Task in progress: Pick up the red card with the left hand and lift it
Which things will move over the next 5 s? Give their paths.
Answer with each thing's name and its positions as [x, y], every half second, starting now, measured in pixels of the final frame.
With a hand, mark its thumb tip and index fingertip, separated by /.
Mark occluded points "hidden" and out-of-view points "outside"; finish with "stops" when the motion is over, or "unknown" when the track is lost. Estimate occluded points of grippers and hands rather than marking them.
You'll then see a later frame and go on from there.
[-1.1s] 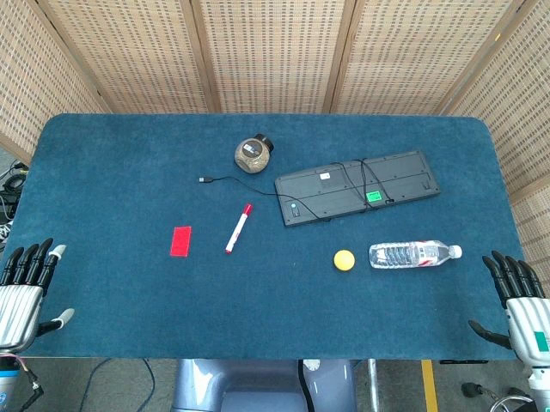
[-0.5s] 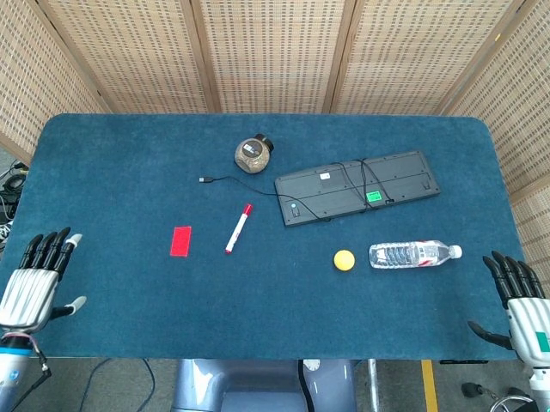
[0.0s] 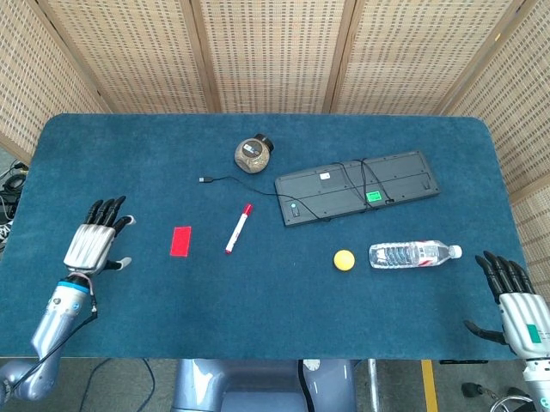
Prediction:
left robot hand: [130, 259]/[133, 221] [158, 256]/[163, 223] [176, 258]/[181, 225] [182, 257]/[186, 224] [184, 254]/[187, 222] [177, 250]/[181, 218] [176, 260]/[179, 234] [180, 258]/[180, 237] [180, 257]/[180, 238] [179, 249]/[179, 236] [180, 250]/[182, 241]

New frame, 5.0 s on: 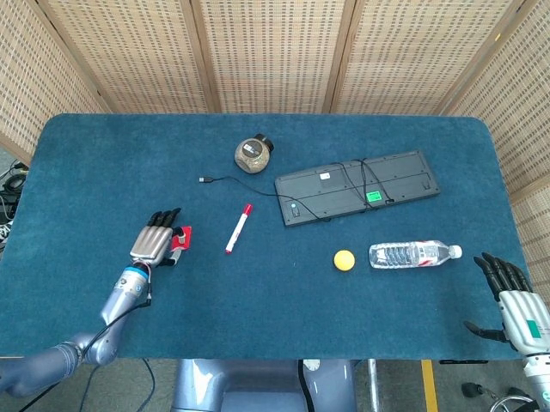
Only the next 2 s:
red card: [181, 239] [180, 239] [179, 233] [174, 209] [170, 207]
left robot hand: [180, 250]/[182, 241] [181, 251]/[181, 248] [179, 240]/[179, 237] [170, 208]/[170, 205] [162, 208]/[162, 203]

